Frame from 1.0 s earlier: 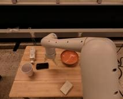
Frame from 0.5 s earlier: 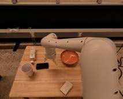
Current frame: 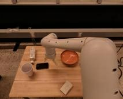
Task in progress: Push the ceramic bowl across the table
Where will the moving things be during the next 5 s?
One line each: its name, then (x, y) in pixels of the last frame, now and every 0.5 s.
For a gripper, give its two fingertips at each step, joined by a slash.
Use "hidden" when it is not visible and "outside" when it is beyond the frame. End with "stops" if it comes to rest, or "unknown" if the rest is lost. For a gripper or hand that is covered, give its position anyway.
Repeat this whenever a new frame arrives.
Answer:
orange ceramic bowl: (70, 58) (70, 58) (70, 58) (70, 58) (70, 58) (70, 58) (70, 58) (69, 58) (64, 57) (59, 56) (53, 57)
robot's right gripper: (56, 65)/(44, 63) (56, 65)/(44, 63) (56, 65)/(44, 63) (59, 64)/(47, 61) (66, 57)/(56, 54) (76, 53)/(66, 50) (75, 57)/(66, 53) (71, 59)/(61, 56) (66, 59)/(56, 57) (61, 60)/(51, 58) (57, 61)/(47, 60)

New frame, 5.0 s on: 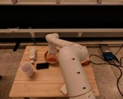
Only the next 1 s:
orange ceramic bowl: (53, 57) (51, 57) (50, 57)
robot's right gripper: (57, 61)/(47, 60) (54, 62)/(44, 62) (53, 61)/(42, 61)

